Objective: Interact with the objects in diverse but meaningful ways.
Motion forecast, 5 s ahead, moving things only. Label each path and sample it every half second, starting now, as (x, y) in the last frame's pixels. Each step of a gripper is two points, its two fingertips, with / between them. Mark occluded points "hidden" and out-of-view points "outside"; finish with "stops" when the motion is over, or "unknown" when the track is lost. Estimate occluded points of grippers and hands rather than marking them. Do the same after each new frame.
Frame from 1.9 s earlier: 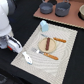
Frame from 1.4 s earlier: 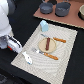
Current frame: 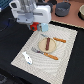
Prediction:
red toy tomato: (35, 27) (43, 25) (51, 26) (56, 27) (57, 28) (58, 29) (57, 30) (58, 31) (60, 31) stops
gripper: (30, 27)/(37, 28) (38, 25)/(46, 25) (46, 26)/(53, 26) (52, 28)/(58, 28) (53, 30)/(60, 30) (55, 29)/(61, 29) (53, 31)/(60, 31) (54, 31)/(62, 31) (56, 26)/(68, 26) (55, 26)/(66, 26) (56, 21)/(69, 21)

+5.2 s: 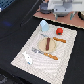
white and blue toy fish: (28, 58) (28, 58) (28, 58) (28, 58) (28, 58) (28, 58) (28, 58) (28, 58) (28, 58) (27, 58) (30, 60)
gripper: (57, 16)/(70, 16) (56, 16)/(70, 16) (50, 23)/(65, 24) (43, 30)/(58, 33) (38, 40)/(52, 40) (32, 48)/(45, 45) (25, 55)/(38, 50) (21, 59)/(34, 54) (19, 60)/(31, 56) (20, 60)/(31, 56) (24, 60)/(29, 58)

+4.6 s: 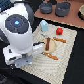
white and blue toy fish: (27, 58) (31, 61) (34, 63) (38, 65) (43, 66) (47, 67) stops
gripper: (21, 60)/(30, 56) (25, 61)/(30, 59) (30, 64)/(36, 62) (37, 66)/(42, 64) (43, 69)/(49, 68) (44, 68)/(48, 66) (42, 66)/(51, 62) (45, 60)/(59, 52) (52, 47)/(64, 39) (51, 41)/(65, 36) (47, 36)/(61, 32)

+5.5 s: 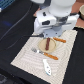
brown toy sausage: (48, 44) (48, 44) (48, 44) (48, 43) (49, 41) (50, 40) (43, 39) (37, 41) (29, 51) (25, 58) (25, 61)
gripper: (45, 36)/(58, 34) (43, 38)/(56, 38) (41, 40)/(53, 41) (42, 43)/(51, 44) (46, 44)/(49, 44) (48, 40)/(50, 40) (41, 35)/(44, 36) (34, 40)/(37, 41) (25, 50)/(28, 51) (22, 58)/(25, 59) (20, 61)/(24, 62)

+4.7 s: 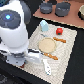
gripper: (22, 60)/(24, 60) (18, 61)/(26, 62) (21, 55)/(35, 53) (27, 44)/(40, 39) (34, 34)/(44, 26) (42, 27)/(45, 18) (48, 21)/(47, 13) (49, 18)/(46, 10) (46, 20)/(44, 13) (46, 22)/(43, 14) (46, 23)/(43, 16)

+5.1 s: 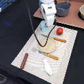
light blue toy milk carton: (44, 26) (44, 26) (45, 26) (45, 24) (41, 24) (36, 29) (32, 35) (31, 38) stops
gripper: (46, 24)/(43, 17) (45, 27)/(42, 20) (45, 28)/(42, 23) (46, 26)/(44, 21) (42, 24)/(40, 20) (37, 30)/(35, 25) (30, 37)/(30, 31) (30, 39)/(29, 33) (30, 40)/(29, 34) (31, 35)/(30, 27) (35, 23)/(33, 16)

